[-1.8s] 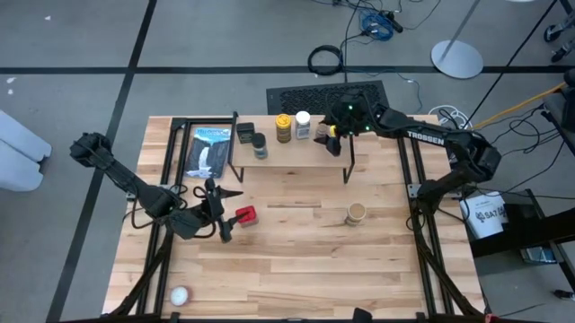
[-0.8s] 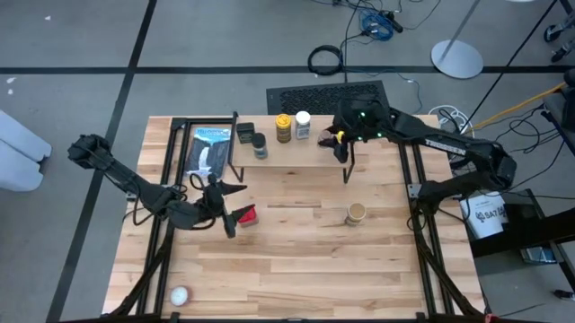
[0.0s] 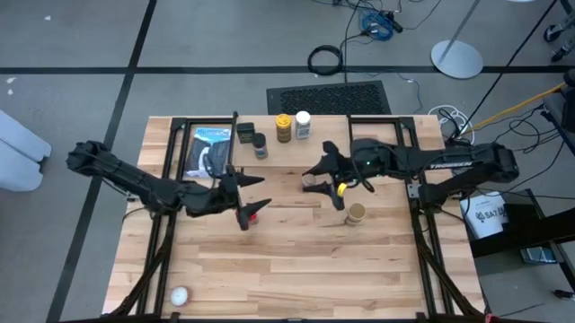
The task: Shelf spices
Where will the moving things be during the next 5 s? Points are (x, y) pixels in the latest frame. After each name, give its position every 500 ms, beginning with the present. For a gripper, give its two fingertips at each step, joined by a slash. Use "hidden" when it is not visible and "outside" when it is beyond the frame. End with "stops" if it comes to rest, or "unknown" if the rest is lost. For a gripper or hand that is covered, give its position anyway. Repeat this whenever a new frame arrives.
small brown-lidded spice jar: (309, 183) (294, 196) (293, 196) (291, 197) (291, 197) (291, 197) (291, 196) (290, 196) (290, 201) (280, 213) (257, 230)
robot's left gripper: (266, 179)/(272, 200) (284, 187)/(292, 213) (284, 187)/(292, 212) (285, 187)/(293, 209) (287, 184)/(295, 206) (289, 187)/(295, 205) (289, 186)/(296, 205) (291, 191)/(295, 202) (291, 195)/(295, 208) (285, 211)/(287, 225) (257, 226)/(259, 240)
robot's right gripper: (303, 187)/(302, 176) (290, 200)/(289, 189) (288, 202)/(287, 191) (288, 202)/(286, 191) (288, 202)/(286, 191) (288, 202)/(286, 191) (288, 203)/(286, 191) (288, 202)/(286, 191) (291, 204)/(288, 188) (307, 198)/(303, 178) (314, 207)/(309, 187)

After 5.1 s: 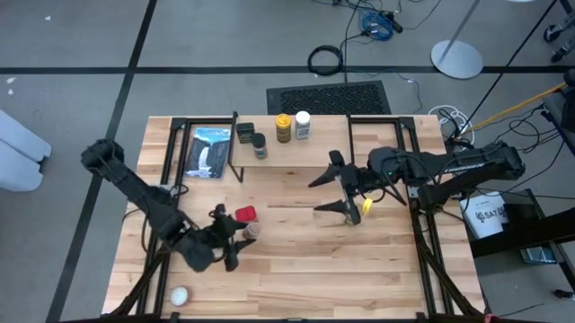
small brown-lidded spice jar: (252, 231) (245, 244) (248, 244) (249, 241) (248, 241) (246, 240) (244, 240) stops
robot's left gripper: (252, 227)/(255, 241) (245, 240)/(250, 253) (247, 237)/(254, 248) (247, 236)/(254, 246) (247, 236)/(253, 246) (244, 233)/(251, 245) (243, 233)/(251, 246) (241, 233)/(248, 244) (238, 231)/(245, 242) stops
robot's right gripper: (314, 207)/(309, 187) (313, 209)/(307, 189) (312, 220)/(305, 200) stops

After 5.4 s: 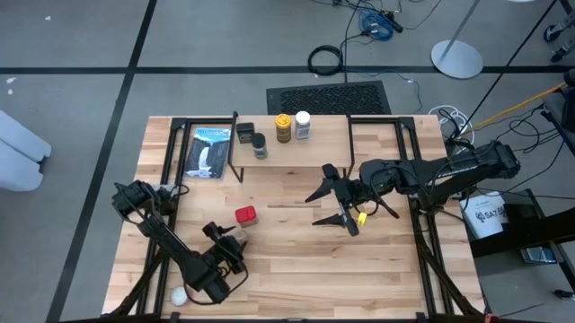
robot's left gripper: (236, 226)/(246, 241) (235, 229)/(246, 245) (238, 190)/(252, 207) (240, 140)/(252, 160) (252, 116)/(262, 135) (253, 124)/(259, 149) (258, 129)/(263, 154) (261, 131)/(266, 155) (261, 128)/(265, 152) (260, 131)/(262, 155) (261, 135)/(261, 154)
robot's right gripper: (313, 222)/(306, 202) (313, 222)/(306, 202) (311, 216)/(307, 196) (309, 206)/(307, 186) (307, 185)/(307, 166) stops

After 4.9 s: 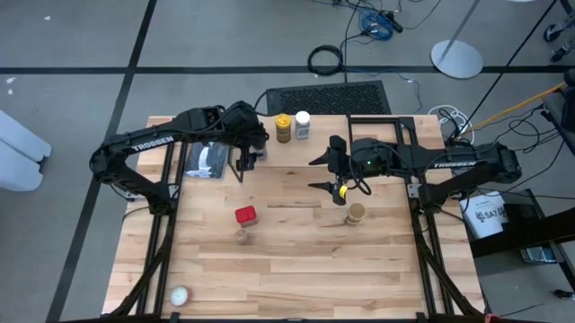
black-lidded spice jar: (260, 147) (261, 149) (260, 149) (260, 149) (259, 148) (257, 149) (249, 161) (236, 188) (226, 198) hidden hidden
robot's left gripper: (261, 134)/(261, 154) (263, 138)/(263, 154) (263, 136)/(264, 153) (261, 137)/(261, 153) (260, 138)/(261, 154) (259, 139)/(260, 153) (251, 149)/(252, 164) (235, 177)/(237, 191) (226, 189)/(229, 202) (225, 191)/(229, 204) (229, 196)/(232, 208)
robot's right gripper: (309, 183)/(309, 164) (309, 183)/(309, 164) (309, 183)/(309, 164) (309, 183)/(309, 165) (309, 184)/(309, 165) (309, 183)/(309, 164) (309, 184)/(309, 164) (309, 184)/(309, 165) (309, 191)/(309, 172) (311, 206)/(309, 187) (312, 207)/(309, 187)

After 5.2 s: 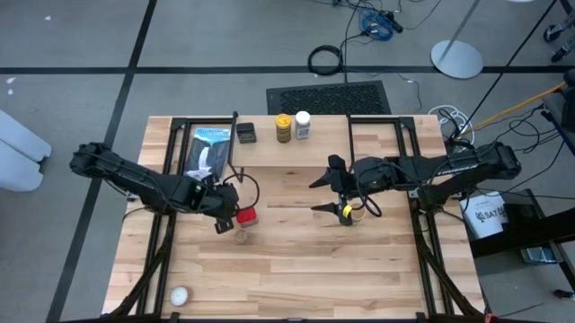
robot's left gripper: (230, 198)/(234, 210) (230, 199)/(234, 211) (231, 198)/(235, 211) (231, 198)/(235, 210) (231, 197)/(235, 210) (233, 198)/(237, 210) (232, 198)/(237, 212) (231, 198)/(235, 213) (234, 191)/(239, 206) (241, 168)/(248, 184) (243, 165)/(250, 181)
robot's right gripper: (312, 207)/(309, 187) (312, 207)/(309, 187) (312, 207)/(309, 187) (312, 207)/(309, 187) (312, 207)/(309, 187) (312, 207)/(309, 187) (312, 207)/(309, 187) (312, 207)/(309, 187) (310, 200)/(310, 180) (313, 144)/(315, 124) (305, 121)/(304, 102)

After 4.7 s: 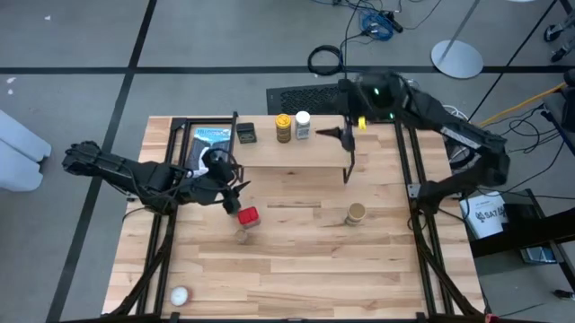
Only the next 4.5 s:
white-lidded spice bottle: (303, 126) (303, 126) (303, 126) (303, 126) (303, 126) (304, 128) (317, 139) (335, 158) (354, 177) (358, 207)
robot's right gripper: (316, 131)/(316, 111) (303, 123)/(302, 106) (300, 127)/(299, 110) (302, 133)/(299, 117) (302, 131)/(299, 119) (301, 130)/(300, 121) (312, 133)/(311, 122) (336, 155)/(336, 143) (357, 176)/(357, 164) (356, 210)/(357, 198)

